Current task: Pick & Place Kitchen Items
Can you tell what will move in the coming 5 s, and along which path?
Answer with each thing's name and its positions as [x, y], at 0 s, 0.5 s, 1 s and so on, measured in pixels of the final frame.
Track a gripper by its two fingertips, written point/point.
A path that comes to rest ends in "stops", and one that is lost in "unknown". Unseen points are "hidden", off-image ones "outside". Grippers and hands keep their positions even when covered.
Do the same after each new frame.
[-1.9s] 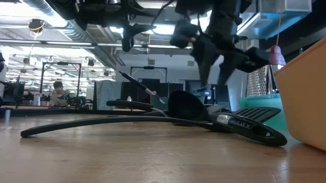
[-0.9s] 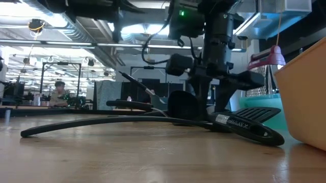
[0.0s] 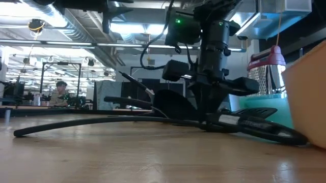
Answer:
black ladle: [224, 118] [194, 79] [188, 16] [223, 10] [295, 41] [308, 67] [301, 93] [285, 96] stops
black slotted turner: [150, 120] [143, 119] stops
orange plastic bin: [308, 99] [316, 96] stops
metal utensil with thick black handle: [146, 107] [140, 115] stops
robot's left gripper: [133, 9]/[133, 3] [133, 11]/[133, 5] [133, 10]/[133, 4] [133, 12]/[134, 7] [134, 14]/[134, 9] [133, 16]/[134, 10] [133, 16]/[134, 10] [133, 16]/[134, 10] [134, 14]/[134, 8] stops
robot's right gripper: [202, 119]/[205, 120] [179, 83]/[181, 84] [176, 20]/[178, 22] [233, 4]/[235, 5] outside outside outside outside outside outside outside

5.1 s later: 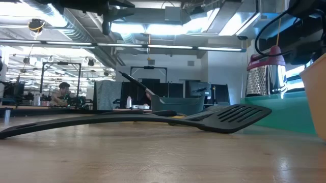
robot's left gripper: [134, 13]/[135, 8] [134, 13]/[135, 8] [134, 13]/[135, 8] [134, 13]/[135, 8] [134, 15]/[135, 9] [134, 15]/[135, 9] [134, 15]/[135, 9] [134, 15]/[135, 10] [134, 16]/[134, 11] [131, 29]/[132, 24] [136, 59]/[139, 55]
robot's right gripper: outside outside outside outside outside outside outside [311, 65]/[311, 65] [252, 43]/[252, 43] [221, 31]/[221, 31] [226, 41]/[226, 41]

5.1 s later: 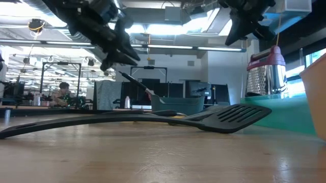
wooden spatula: [155, 118] [155, 118] [155, 118] [155, 118] [155, 118] [155, 118] [155, 118] [155, 118] [155, 118] [153, 116] [149, 107]
robot's left gripper: [137, 65]/[140, 61] [138, 75]/[140, 72] [140, 73]/[142, 70] [143, 87]/[144, 84] [159, 94]/[160, 92] [159, 108]/[160, 108] [158, 113]/[159, 114] [161, 114]/[163, 116] [162, 121]/[164, 121] [159, 125]/[159, 125] [157, 108]/[157, 108]
robot's right gripper: [226, 42]/[226, 42] [225, 48]/[225, 48] [217, 52]/[217, 52] [211, 58]/[211, 58] [208, 57]/[208, 57] stops

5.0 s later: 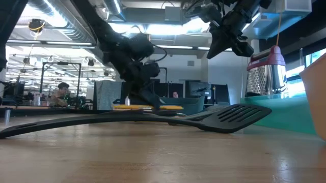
wooden spatula: [149, 107] [151, 109] [152, 114] [153, 116] [153, 116] [150, 114] [150, 105] [161, 69] [167, 35] [173, 20] [176, 7]
robot's left gripper: [157, 108]/[157, 108] [161, 88]/[161, 88] [156, 95]/[156, 95] [151, 111]/[154, 109] [151, 115]/[154, 117] [148, 123]/[149, 124] [152, 105]/[152, 105] [163, 68]/[163, 68] [169, 36]/[170, 35] [177, 17]/[177, 17] [179, 12]/[179, 11]
robot's right gripper: [207, 55]/[207, 55] [196, 51]/[201, 56] [199, 72]/[210, 82] [184, 58]/[193, 70] [185, 58]/[194, 70] [184, 57]/[193, 70] [183, 54]/[191, 67] [173, 36]/[179, 50] [174, 29]/[176, 44] [177, 9]/[177, 25] [178, 7]/[178, 10]

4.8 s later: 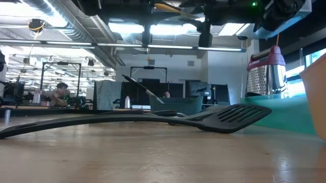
wooden spatula: [176, 11] [177, 2] [185, 3] hidden [316, 21] hidden hidden hidden hidden hidden hidden
orange plastic bin: [316, 96] [316, 96] [316, 96] [316, 96] [316, 96] [316, 96] [316, 96] [316, 96] [316, 96] [316, 96] [309, 97]
robot's left gripper: [179, 13]/[179, 12] [179, 2]/outside outside outside outside outside outside outside outside stops
robot's right gripper: [178, 4]/[177, 17] [178, 2]/[178, 4] outside outside outside outside outside outside outside outside [299, 81]/[308, 81]

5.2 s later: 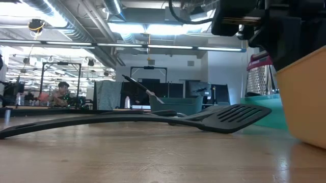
orange plastic bin: [305, 98] [287, 98] [282, 97] [278, 97] [278, 93] [278, 89] [272, 90] [260, 90] [248, 90] stops
robot's right gripper: [285, 82]/[293, 82] [243, 82]/[250, 83] [255, 65]/[262, 67] outside outside [231, 35]/[238, 38] [252, 90]/[257, 92] [189, 86]/[193, 87] [155, 13]/[159, 16] outside outside

